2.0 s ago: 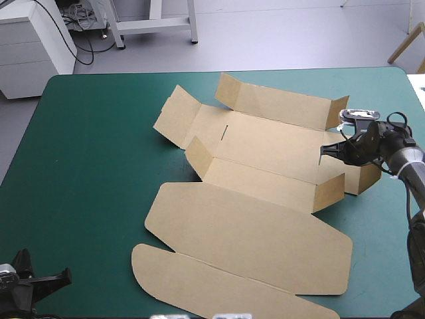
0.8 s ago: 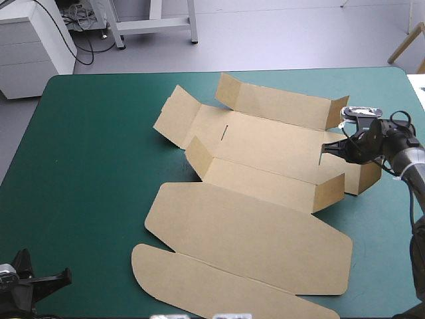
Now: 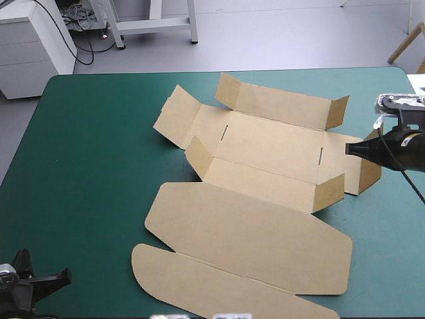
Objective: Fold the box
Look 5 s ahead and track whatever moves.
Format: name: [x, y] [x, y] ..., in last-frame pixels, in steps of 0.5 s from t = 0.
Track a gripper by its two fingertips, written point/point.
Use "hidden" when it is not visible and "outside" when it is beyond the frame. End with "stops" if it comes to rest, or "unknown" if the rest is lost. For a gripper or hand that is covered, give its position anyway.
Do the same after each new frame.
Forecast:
brown cardboard box: [252, 195] [252, 195] [252, 195] [252, 195] [252, 195] [253, 196] [253, 197] [243, 202] [208, 208] [207, 210] [198, 216]
right gripper: [355, 150]/[355, 147] [360, 164]/[360, 161] [355, 173]/[355, 167] [351, 179]/[351, 156] [331, 183]/[333, 160] [319, 190]/[323, 171] [323, 196]/[325, 184] [307, 189]/[308, 186] [256, 171]/[255, 168] [238, 155]/[238, 152] [213, 155]/[213, 151]

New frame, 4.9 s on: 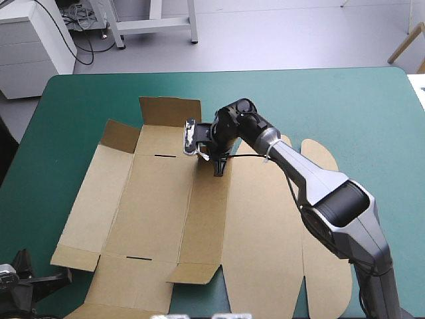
left gripper: [21, 251]/[26, 249] [21, 251]/[26, 249] [21, 251]/[26, 249] [21, 251]/[26, 249] [9, 254]/[37, 246] [1, 251]/[40, 239] [31, 178]/[44, 191] [56, 175]/[62, 190] [78, 194]/[83, 203] [100, 213]/[104, 217] [101, 213]/[104, 215]
right gripper: [214, 156]/[214, 152] [209, 153]/[208, 148] [198, 145]/[194, 127] [196, 133]/[193, 121] [216, 121]/[213, 117] [250, 132]/[248, 128] [291, 181]/[289, 177] [309, 201]/[307, 196] [320, 211]/[318, 206] [332, 222]/[329, 217] [334, 224]/[331, 219]

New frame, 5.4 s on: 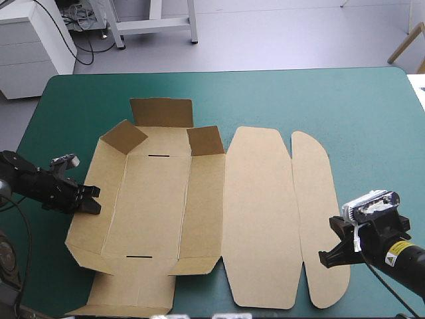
brown cardboard box: [199, 213] [192, 210] [186, 208] [179, 206] [189, 212] [199, 218] [202, 221] [201, 222] stops
left gripper: [97, 209]/[100, 211] [110, 186]/[112, 188] [122, 163]/[125, 165] [135, 140]/[138, 143] [154, 138]/[156, 137] [173, 136]/[174, 132] [179, 136]/[180, 130] [175, 138]/[176, 132] stops
right gripper: [334, 224]/[331, 219] [334, 224]/[330, 219] [334, 224]/[330, 219] [333, 224]/[330, 219] [333, 224]/[330, 219] [333, 224]/[330, 219] [325, 221]/[323, 215] [312, 215]/[310, 209] [301, 196]/[301, 190] [292, 169]/[293, 163] [284, 142]/[285, 136]

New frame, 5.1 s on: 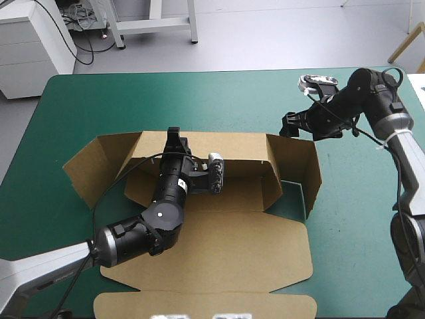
brown cardboard box: [199, 223] [196, 222] [194, 221] [192, 222] [189, 222] [188, 222] [187, 222] [185, 220] [186, 223] [197, 217] [216, 193]
left gripper: [174, 139]/[175, 133] [173, 138]/[174, 132] [172, 137]/[173, 131] [172, 137]/[172, 131] [171, 137]/[172, 131] [171, 137]/[171, 131] [170, 137]/[170, 131] [170, 134]/[171, 128] [171, 138]/[180, 126] [172, 138]/[182, 124] [173, 137]/[184, 124]
right gripper: [282, 138]/[284, 132] [291, 141]/[293, 134] [294, 149]/[296, 142] [288, 164]/[289, 157] [283, 178]/[283, 172] [266, 195]/[266, 190] [250, 198]/[248, 192] [247, 184]/[256, 173] [248, 181]/[258, 170] [252, 161]/[260, 154] [266, 134]/[272, 129]

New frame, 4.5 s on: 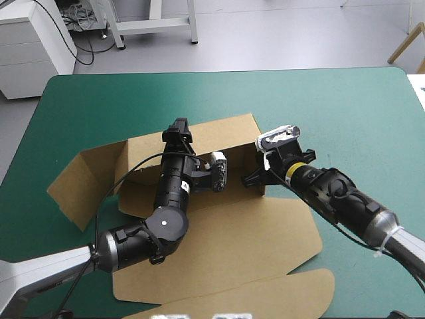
brown cardboard box: [195, 219] [216, 193] [216, 193] [216, 193] [218, 194] [217, 192] [210, 187] [221, 227] [226, 228] stops
left gripper: [172, 138]/[182, 124] [173, 138]/[185, 124] [173, 136]/[175, 129] [111, 124]/[115, 125] [72, 136]/[76, 141] [38, 146]/[43, 153] [28, 144]/[34, 150] [26, 142]/[34, 149] [28, 140]/[37, 146] stops
right gripper: [251, 164]/[258, 156] [266, 135]/[272, 130] [266, 134]/[272, 129] [266, 134]/[272, 129] [267, 134]/[273, 129] [268, 131]/[275, 126] [271, 124]/[278, 120] [275, 159]/[283, 157] [270, 157]/[278, 156] [255, 153]/[274, 149] [257, 136]/[262, 126]

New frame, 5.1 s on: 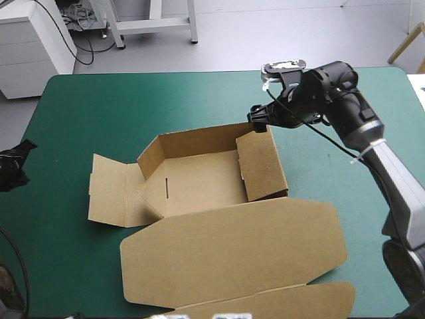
brown cardboard box: [228, 229] [228, 229] [228, 229] [227, 229] [227, 230] [232, 213] [239, 187] [222, 186] [214, 186] [207, 184] [198, 180]
left gripper: [28, 140]/[37, 146] [28, 140]/[37, 146] [28, 140]/[37, 146] [28, 140]/[37, 146] [28, 140]/[37, 146] [30, 141]/[38, 147] [33, 144]/[39, 150] [43, 154]/[46, 159] [54, 164]/[56, 168] [68, 162]/[70, 166] [78, 153]/[80, 157]
right gripper: [258, 132]/[259, 120] [264, 150]/[263, 136] [255, 166]/[257, 157] [262, 169]/[267, 161] [269, 171]/[277, 166] [286, 153]/[294, 149] [309, 122]/[317, 120] [297, 123]/[305, 121] [291, 124]/[299, 122] [284, 122]/[292, 119] [277, 118]/[285, 116]

